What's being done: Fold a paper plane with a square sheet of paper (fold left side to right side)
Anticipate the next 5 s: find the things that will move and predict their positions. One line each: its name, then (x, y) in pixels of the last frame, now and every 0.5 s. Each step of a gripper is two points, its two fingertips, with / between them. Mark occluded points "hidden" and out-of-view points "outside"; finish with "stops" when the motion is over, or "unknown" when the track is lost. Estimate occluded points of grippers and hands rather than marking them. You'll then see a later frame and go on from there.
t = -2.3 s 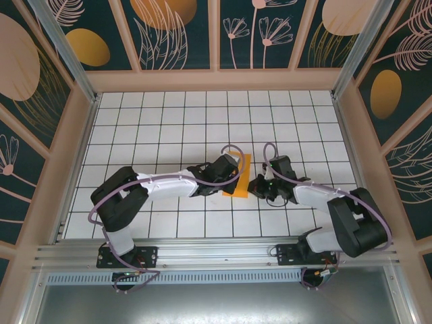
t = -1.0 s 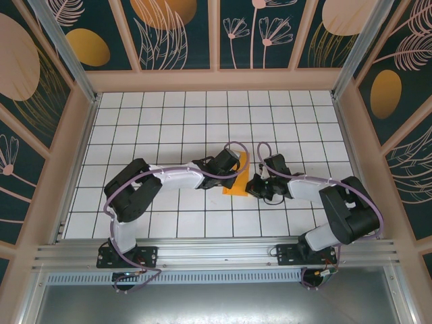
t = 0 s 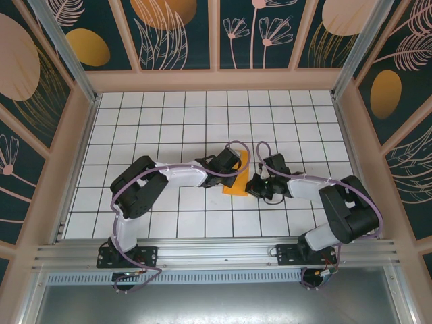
robot's left gripper: (228, 174)/(229, 174) (228, 174)/(229, 174) (229, 174)/(230, 174) (229, 174)/(230, 174) (229, 174)/(230, 174) (230, 174)/(230, 174) (225, 172)/(232, 175) (228, 173)/(234, 175) (233, 182)/(237, 183) (231, 185)/(235, 186) (229, 185)/(233, 186)
robot's right gripper: (246, 191)/(246, 191) (246, 191)/(246, 191) (248, 185)/(248, 185) (240, 171)/(240, 171) (237, 171)/(237, 171) (240, 175)/(240, 175) stops

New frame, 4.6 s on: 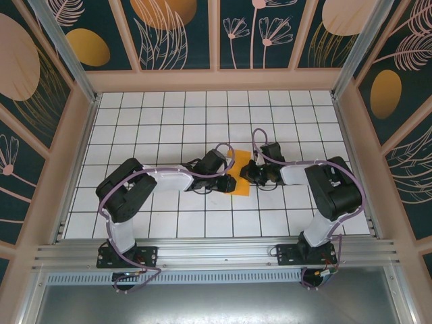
robot's right gripper: (240, 175)/(240, 175) (240, 175)/(240, 175) (242, 170)/(242, 170) (236, 182)/(236, 182) (235, 181)/(235, 181) (236, 180)/(236, 180) (245, 173)/(245, 173) (253, 168)/(253, 168) (239, 174)/(239, 174) stops

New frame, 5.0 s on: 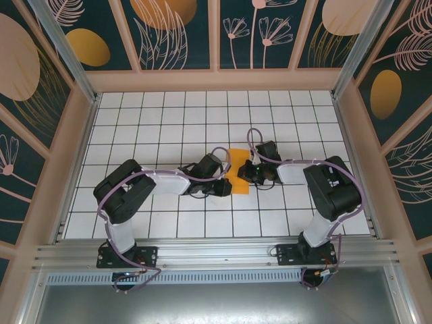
robot's left gripper: (229, 190)/(230, 190) (227, 191)/(229, 191) (223, 188)/(225, 188) (232, 183)/(233, 184) (232, 184)/(234, 185) (230, 186)/(231, 187) (224, 190)/(226, 190) (214, 185)/(220, 186) (222, 172)/(231, 172) (230, 170)/(232, 170) (226, 168)/(227, 169)
robot's right gripper: (238, 175)/(239, 175) (238, 175)/(239, 175) (238, 175)/(239, 175) (239, 175)/(239, 175) (239, 175)/(239, 175) (239, 176)/(239, 176) (239, 176)/(239, 176) (240, 170)/(243, 172) (255, 159)/(269, 166) (254, 163)/(267, 170) (242, 171)/(251, 177)

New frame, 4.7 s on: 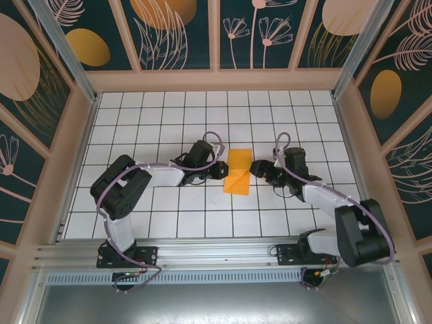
orange paper: (238, 171) (238, 171) (236, 166) (230, 148) (223, 130) (222, 131) (222, 136) (215, 155) (204, 171) (213, 171) (216, 170)
robot's left gripper: (227, 170)/(228, 170) (226, 168)/(227, 168) (210, 165)/(224, 165) (198, 147)/(209, 146) (216, 140)/(218, 142) (217, 140)/(218, 141) (218, 145)/(218, 145) (211, 164)/(212, 164) (203, 178)/(204, 178) (217, 175)/(220, 176) (222, 167)/(237, 170)
robot's right gripper: (250, 167)/(260, 173) (239, 168)/(247, 173) (237, 169)/(237, 169) (243, 138)/(243, 138) (229, 132)/(229, 132) (227, 133)/(227, 132) (251, 128)/(264, 131) (285, 138)/(306, 149) (287, 142)/(307, 155) (282, 145)/(302, 157) (272, 151)/(289, 160)

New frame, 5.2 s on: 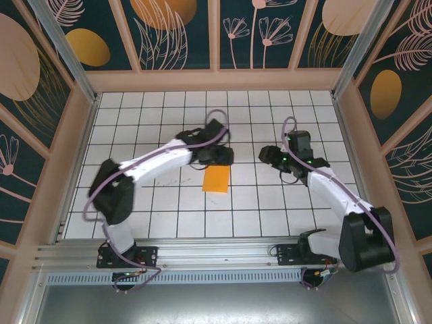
robot's left gripper: (213, 159)/(229, 159) (187, 168)/(198, 162) (193, 170)/(202, 166) (196, 170)/(206, 166) (199, 172)/(209, 167) (197, 172)/(208, 168) (198, 173)/(208, 168) (201, 176)/(211, 172) (205, 176)/(211, 174) (208, 173)/(209, 173) (210, 173)/(210, 172)
robot's right gripper: (261, 154)/(272, 159) (227, 157)/(227, 157) (228, 155)/(228, 155) (226, 156)/(226, 156) (223, 156)/(225, 156) (226, 170)/(228, 170) (226, 170)/(227, 170) (227, 170)/(228, 170) (227, 170)/(228, 170) (229, 161)/(242, 160) (219, 199)/(230, 186)

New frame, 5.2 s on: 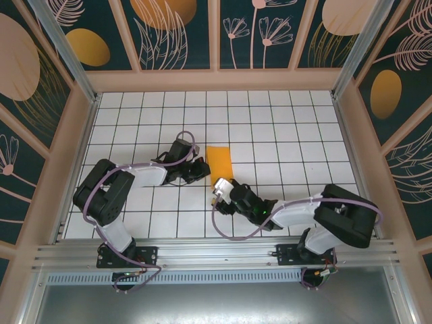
robot's left gripper: (210, 173)/(210, 172) (210, 171)/(211, 171) (203, 170)/(209, 167) (216, 156)/(218, 156) (219, 165)/(220, 165) (219, 165)/(220, 164) (219, 164)/(220, 164) (220, 164)/(220, 164) (220, 164)/(220, 164) (219, 164)/(221, 164) (210, 152)/(213, 152)
robot's right gripper: (215, 198)/(226, 184) (211, 185)/(215, 181) (213, 188)/(213, 188) (213, 188)/(213, 188) (216, 184)/(216, 184) (224, 175)/(224, 175) stops

